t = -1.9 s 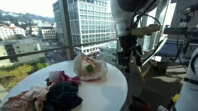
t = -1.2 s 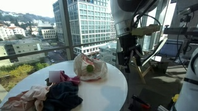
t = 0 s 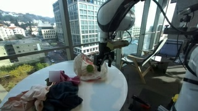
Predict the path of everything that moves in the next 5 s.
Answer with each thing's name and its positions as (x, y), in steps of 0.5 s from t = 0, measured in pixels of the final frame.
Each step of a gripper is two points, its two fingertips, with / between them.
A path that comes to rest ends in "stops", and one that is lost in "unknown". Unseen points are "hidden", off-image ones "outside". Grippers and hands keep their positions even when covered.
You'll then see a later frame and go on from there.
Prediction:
dark blue cloth: (63, 96) (63, 96) (63, 97) (63, 97) (63, 98) (62, 97) (62, 94) (66, 85) (77, 78) (87, 83) (89, 92)
gripper: (109, 67)/(99, 71) (85, 75)/(75, 81) (75, 83)/(64, 90) (71, 92)/(61, 101) (72, 100)/(65, 108) (71, 101)/(69, 103) (72, 87)/(70, 88) (75, 66)/(73, 67) (84, 57)/(82, 58) (93, 62)/(91, 63) (92, 77)/(90, 78)

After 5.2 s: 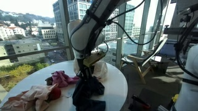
dark blue cloth: (88, 95) (88, 97) (88, 97) (87, 98) (87, 98) (87, 99) (88, 99) (88, 97) (90, 87) (91, 73) (91, 68)
gripper: (90, 81)/(88, 83) (89, 85)/(85, 89) (92, 85)/(82, 93) (92, 91)/(83, 100) (91, 92)/(82, 101) (94, 96)/(86, 106) (93, 101)/(87, 107) (93, 102)/(91, 104) (92, 85)/(90, 86) (92, 66)/(90, 67) (91, 52)/(89, 53)

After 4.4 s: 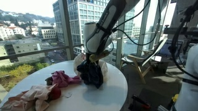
dark blue cloth: (91, 74) (91, 69) (91, 64) (92, 60) (91, 64) (91, 66) (91, 67) (91, 68) (91, 70) (93, 74) (93, 77)
white plastic bag: (90, 68) (90, 67) (90, 66) (89, 66) (89, 66) (90, 66) (90, 66) (90, 66) (91, 68) (92, 72) (92, 75)
gripper: (92, 70)/(91, 71) (91, 54)/(89, 55) (91, 46)/(90, 46) (92, 54)/(91, 54) (92, 61)/(91, 62) (91, 64)/(90, 64) (92, 66)/(90, 67) (91, 71)/(90, 71) (92, 74)/(90, 74) (94, 79)/(92, 79) (95, 82)/(91, 83)

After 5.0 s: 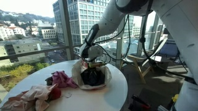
magenta cloth: (63, 80) (63, 80) (63, 80) (63, 80) (63, 80) (63, 80) (63, 80) (64, 81) (63, 81) (63, 81) (63, 73)
gripper: (95, 82)/(91, 83) (98, 75)/(91, 79) (98, 68)/(90, 72) (87, 64)/(78, 67) (77, 65)/(68, 68) (72, 71)/(63, 75) (68, 75)/(59, 80) (68, 78)/(59, 82) (65, 81)/(61, 83) (63, 80)/(62, 81) (63, 71)/(62, 72)

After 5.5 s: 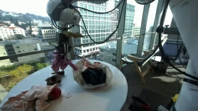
magenta cloth: (62, 63) (77, 58) (97, 63) (96, 71) (94, 73) (94, 72) (94, 74) (95, 74) (94, 72) stops
gripper: (66, 58)/(65, 58) (81, 52)/(80, 52) (98, 55)/(97, 55) (98, 68)/(97, 68) (96, 70)/(94, 70) (97, 68)/(96, 69) (97, 73)/(96, 73) (99, 71)/(96, 72) (99, 62)/(91, 64) (81, 63)/(71, 66) (62, 73)/(51, 79)

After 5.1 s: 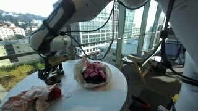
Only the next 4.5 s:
pale pink cloth: (30, 98) (30, 98) (30, 99) (30, 99) (36, 92) (45, 84) (60, 74) (73, 71) (81, 82) (89, 93)
gripper: (59, 76)/(48, 82) (49, 83)/(36, 90) (46, 89)/(33, 96) (43, 93)/(36, 97) (44, 89)/(42, 90) (51, 72)/(50, 72) (60, 58)/(59, 58) (81, 56)/(79, 56) (93, 77)/(92, 78) (88, 88)/(86, 90)

